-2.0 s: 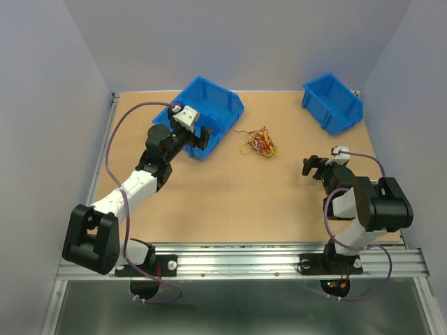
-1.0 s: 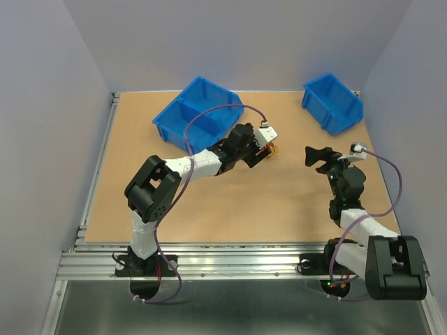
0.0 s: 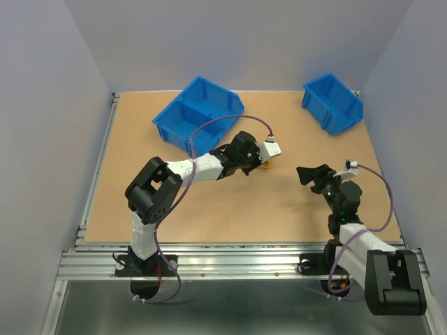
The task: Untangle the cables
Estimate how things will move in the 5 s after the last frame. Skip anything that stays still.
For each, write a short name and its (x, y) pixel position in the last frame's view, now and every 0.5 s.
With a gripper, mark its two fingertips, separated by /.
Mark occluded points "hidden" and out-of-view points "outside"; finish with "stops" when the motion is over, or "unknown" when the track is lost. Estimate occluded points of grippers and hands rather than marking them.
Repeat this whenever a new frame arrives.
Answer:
bright red cable: hidden (262, 169) (262, 169) (262, 168) (259, 162) (250, 151) (241, 140) (230, 146) (235, 153) (236, 155) (236, 157)
dark red cable: (258, 159) (263, 170) (263, 170) (264, 169) (266, 164) (269, 158) (272, 151) (247, 161) (242, 161) (241, 163) (241, 165)
yellow cable: (261, 162) (258, 173) (258, 173) (258, 173) (266, 168) (280, 161) (293, 154) (265, 164) (256, 167) (252, 171) (248, 174)
white cable: hidden (263, 170) (263, 171) (263, 170) (265, 166) (269, 159) (273, 151) (248, 160) (244, 161) (243, 163) (242, 165)
robot's left gripper: (257, 164)/(257, 164) (262, 168)/(262, 168) (261, 169)/(261, 169) (258, 168)/(258, 168) (249, 147)/(249, 147) (204, 117)/(204, 117) (168, 111)/(168, 111) (178, 112)/(178, 112) (222, 135)/(222, 135) (220, 135)/(220, 135) (215, 133)/(215, 133)
robot's right gripper: (296, 167)/(308, 173) (279, 180)/(288, 183) (276, 169)/(283, 173) (275, 166)/(275, 166) (294, 162)/(294, 162) (308, 162)/(308, 162) (331, 164)/(331, 164) (326, 163)/(328, 165) (281, 170)/(293, 164) (237, 172)/(246, 159) (222, 152)/(231, 142)

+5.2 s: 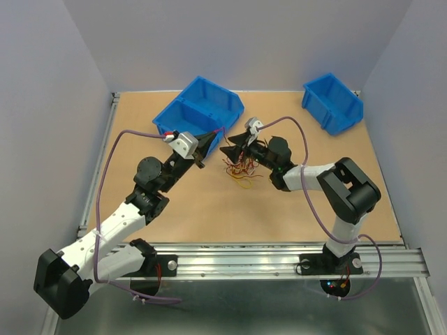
bright red cable: (236, 158) (234, 152) (232, 152) (246, 165) (249, 170) (246, 172) (241, 168) (234, 159) (227, 156) (222, 155) (215, 152)
dark red cable: (241, 166) (240, 166) (235, 171) (251, 178) (253, 180) (248, 180) (242, 178) (235, 169) (229, 165) (226, 162) (232, 158)
yellow cable: (247, 175) (246, 174) (246, 177) (255, 182) (257, 184) (256, 184) (253, 182) (249, 178) (245, 176) (238, 177) (243, 175)
white cable: (242, 165) (240, 166) (235, 173) (251, 180) (254, 182) (249, 182) (243, 180) (236, 172) (230, 168) (227, 165) (235, 160)
robot's left gripper: (214, 132)/(214, 132) (197, 123)/(197, 123) (207, 128)/(207, 128) (226, 138)/(238, 156) (242, 150)/(248, 167) (249, 155)/(252, 164) (251, 162)/(251, 162) (242, 150)/(242, 150) (236, 139)/(236, 139) (210, 136)/(210, 136) (204, 134)/(204, 134)
robot's right gripper: (219, 147)/(226, 139) (216, 131)/(216, 131) (234, 128)/(234, 128) (245, 137)/(245, 137) (241, 141)/(241, 141) (239, 142)/(239, 142) (235, 144)/(235, 143) (235, 152)/(245, 139) (227, 161)/(233, 152) (226, 150)/(227, 149) (260, 137)/(261, 137)

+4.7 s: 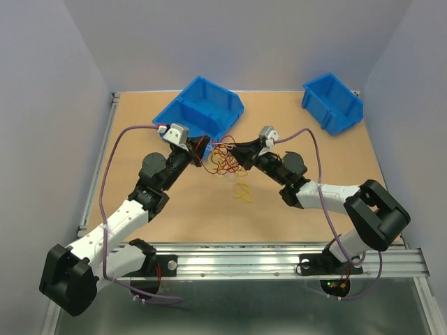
bright red cable: (219, 154) (213, 150) (206, 147) (204, 146) (206, 133) (191, 91) (162, 90) (129, 94) (164, 108) (175, 83) (169, 93)
dark red cable: (225, 160) (237, 157) (249, 154) (254, 152) (250, 153) (254, 153) (250, 151) (243, 148) (238, 145) (245, 147) (260, 148)
yellow cable: (234, 178) (249, 173) (264, 167) (270, 162) (261, 158) (261, 160) (257, 157) (251, 157) (247, 158) (254, 162) (270, 167)
white cable: (226, 163) (241, 158) (255, 153) (263, 150) (257, 151) (256, 156) (254, 153) (246, 150) (240, 149) (247, 152) (263, 154)
robot's left gripper: (205, 135)/(205, 135) (202, 131)/(202, 131) (181, 121)/(181, 121) (155, 113)/(155, 113) (173, 86)/(173, 86) (169, 37)/(169, 37) (123, 36)/(123, 36) (56, 52)/(56, 52) (129, 41)/(129, 41) (140, 16)/(140, 16) (159, 34)/(159, 34)
robot's right gripper: (230, 145)/(230, 144) (263, 137)/(265, 136) (294, 133)/(300, 136) (303, 131)/(315, 139) (254, 154)/(263, 145) (217, 149)/(224, 138) (220, 142)/(231, 133) (241, 133)/(258, 131) (237, 138)/(253, 135) (254, 146)/(254, 146) (280, 145)/(280, 145)

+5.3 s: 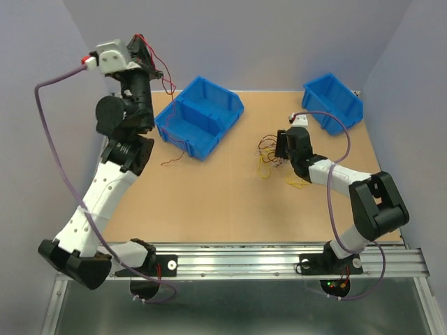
bright red cable: (166, 100) (181, 93) hidden hidden (185, 103) (193, 115) (192, 126) (190, 126) (187, 127) stops
robot's left gripper: (139, 34)/(139, 34) outside outside (154, 49)/(154, 49) (151, 48)/(151, 48) (169, 65)/(169, 65) (173, 85)/(173, 85) (178, 115)/(178, 115) (177, 117)/(183, 120) (176, 104)/(186, 109) (192, 124)/(210, 136)
robot's right gripper: (278, 145)/(292, 146) (274, 147)/(293, 147) (273, 143)/(291, 143) (273, 144)/(291, 144) (273, 144)/(291, 144) (272, 144)/(290, 144) (272, 144)/(290, 144) (273, 144)/(290, 144) (273, 144)/(291, 144) (271, 146)/(288, 146) (271, 151)/(286, 151)

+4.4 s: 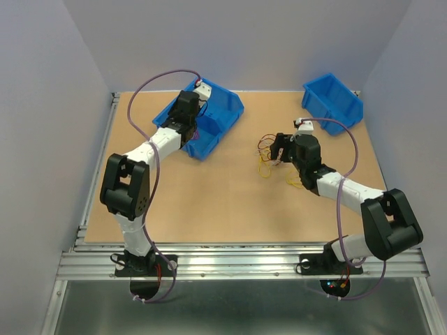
dark red cable: (269, 148) (269, 148) (269, 148) (263, 153) (255, 159) (247, 165) (246, 173) (246, 177) (249, 175) stops
yellow cable: (279, 170) (280, 170) (281, 170) (275, 172) (267, 175) (260, 178) (259, 185) stops
white cable: (272, 156) (273, 156) (274, 156) (268, 161) (260, 168) (253, 175) (253, 184) (254, 188) (254, 185) stops
robot's left gripper: (175, 107)/(184, 113) (191, 118)/(209, 130) (180, 115)/(203, 127) (170, 116)/(196, 125) (180, 119)/(204, 132) (217, 134)/(233, 153) (238, 135)/(245, 151) (238, 150)/(243, 165) (220, 139)/(226, 152) (231, 147)/(233, 159) (240, 160)/(240, 166)
robot's right gripper: (271, 145)/(289, 145) (271, 148)/(287, 148) (270, 139)/(282, 138) (267, 136)/(280, 133) (264, 139)/(264, 139) (247, 148)/(247, 148) (246, 161)/(246, 161) (245, 161)/(245, 161) (252, 157)/(252, 157) stops

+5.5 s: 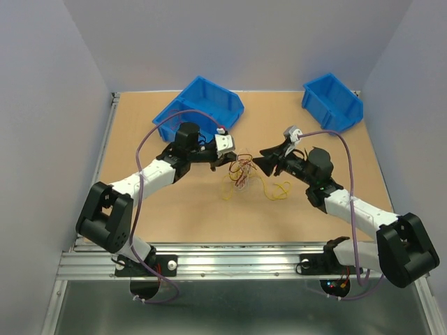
dark red cable: (242, 167) (241, 170) (241, 176) (243, 179) (245, 169) (245, 149) (237, 139) (238, 152) (246, 170) (239, 151) (231, 115)
yellow cable: (254, 184) (251, 183) (250, 186) (251, 188) (251, 183) (250, 166) (243, 156) (241, 169) (244, 185) (232, 171) (217, 142)
white cable: (242, 175) (242, 177) (243, 182) (244, 185) (245, 178) (256, 156) (259, 147) (251, 166) (243, 189) (228, 173) (215, 145)
robot's left gripper: (238, 158)/(238, 158) (243, 166)/(243, 166) (243, 170)/(243, 170) (242, 172)/(242, 172) (238, 161)/(238, 161) (224, 136)/(224, 136) (209, 123)/(209, 123) (225, 136)/(225, 136) (241, 155)/(241, 155) (243, 145)/(243, 145) (185, 45)/(185, 45)
robot's right gripper: (251, 159)/(257, 152) (249, 162)/(256, 153) (247, 164)/(255, 154) (245, 172)/(248, 166) (265, 146)/(265, 146) (307, 143)/(307, 143) (339, 152)/(339, 152) (282, 157)/(297, 152) (252, 169)/(263, 156) (241, 164)/(244, 159) (242, 158)/(242, 158)

